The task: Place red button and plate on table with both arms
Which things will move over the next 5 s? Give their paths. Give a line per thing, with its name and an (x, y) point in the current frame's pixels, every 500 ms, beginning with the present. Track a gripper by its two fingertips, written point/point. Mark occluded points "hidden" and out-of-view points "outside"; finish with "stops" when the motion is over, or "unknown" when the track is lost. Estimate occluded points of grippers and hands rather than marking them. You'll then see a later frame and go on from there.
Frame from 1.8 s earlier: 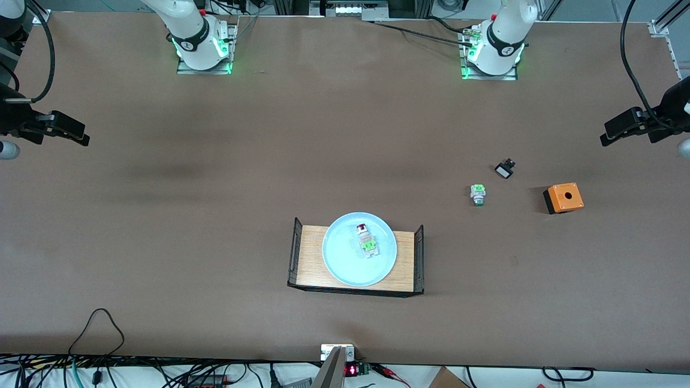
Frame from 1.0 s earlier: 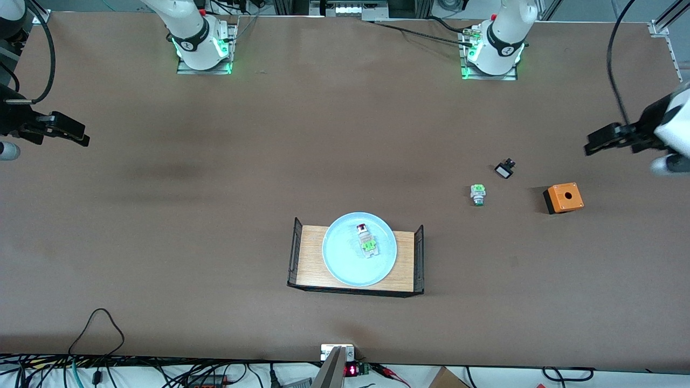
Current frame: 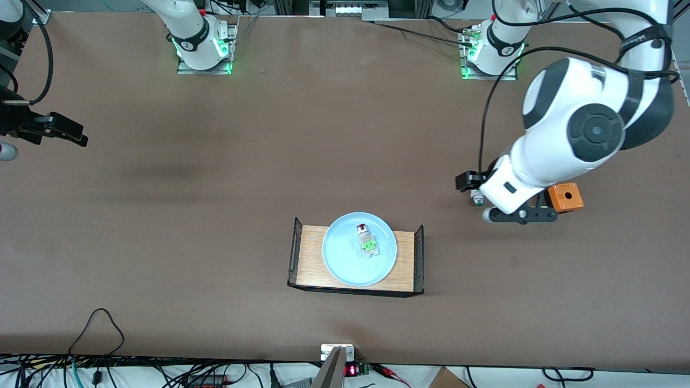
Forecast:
red button with white and green body: (367, 240) (367, 240) (367, 240) (367, 240) (367, 240) (367, 240) (367, 240) hidden hidden (468, 230) (519, 219)
robot's left gripper: (462, 188)/(500, 188) (421, 197)/(459, 194) (377, 214)/(412, 205) (360, 244)/(393, 232) (351, 248)/(382, 236) (351, 247)/(379, 237) (358, 247)/(372, 242) (368, 243)/(382, 237) (406, 234)/(422, 228) (450, 231)/(467, 226) (516, 215)/(533, 214)
robot's right gripper: (42, 140)/(84, 143) (41, 140)/(83, 143) (41, 140)/(83, 143) (41, 140)/(83, 143) (41, 140)/(84, 143) (41, 141)/(83, 144) (40, 141)/(83, 144) (40, 142)/(83, 144) (38, 142)/(81, 144) (73, 141)/(113, 146) (147, 154)/(186, 154)

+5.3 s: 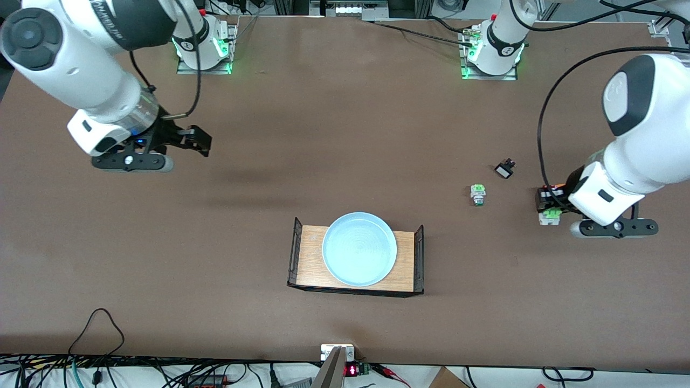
red button with white and green body: (550, 212) (561, 212) (554, 218) (539, 223) (528, 226) (523, 226) stops
robot's left gripper: (539, 209)/(557, 208) (557, 207)/(573, 207) (545, 220)/(560, 219) (531, 226)/(544, 225) (522, 228)/(535, 227) (518, 228)/(530, 228) (515, 228)/(527, 228) (512, 232)/(538, 231) (533, 223)/(564, 222) (558, 201)/(594, 196) (578, 172)/(618, 169)
robot's right gripper: (166, 152)/(205, 153) (218, 149)/(254, 158) (267, 163)/(293, 185) (296, 179)/(319, 202) (313, 192)/(334, 216) (319, 201)/(338, 225) (320, 206)/(338, 230) (320, 213)/(336, 235) (327, 221)/(334, 230) (330, 224)/(333, 228) (336, 219)/(337, 220)

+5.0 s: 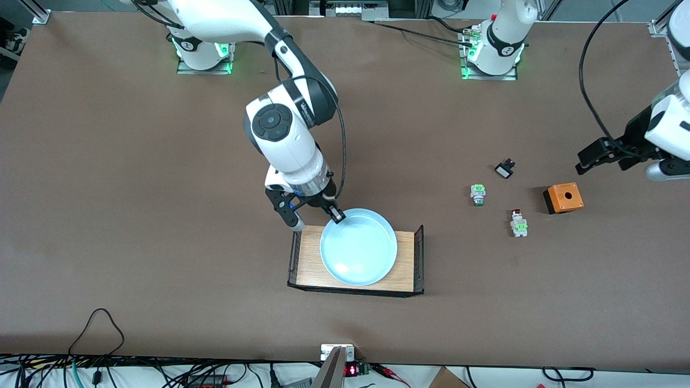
light blue plate: (358, 247) (339, 230) (288, 221) (248, 209) (215, 195) (186, 186) (182, 181) (186, 182) (190, 181) stops
robot's left gripper: (580, 171)/(620, 167) (590, 159)/(636, 154) (592, 160)/(638, 155) (598, 158)/(644, 154) (610, 155)/(656, 150) (616, 152)/(663, 147) (608, 152)/(655, 148) stops
robot's right gripper: (336, 218)/(337, 219) (318, 199)/(319, 199) (257, 194)/(257, 195) (208, 188)/(208, 189) (178, 181)/(178, 181) (148, 178)/(148, 178) (147, 178)/(148, 178) (154, 180)/(154, 180) (158, 179)/(159, 179) (151, 177)/(165, 177) (148, 176)/(178, 177)

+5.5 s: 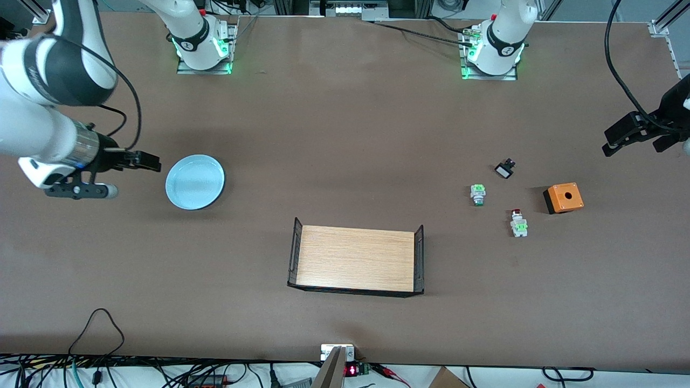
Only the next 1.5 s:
robot's right gripper: (124, 167)/(158, 168) (71, 161)/(112, 164) (26, 156)/(67, 160) (28, 146)/(69, 150)

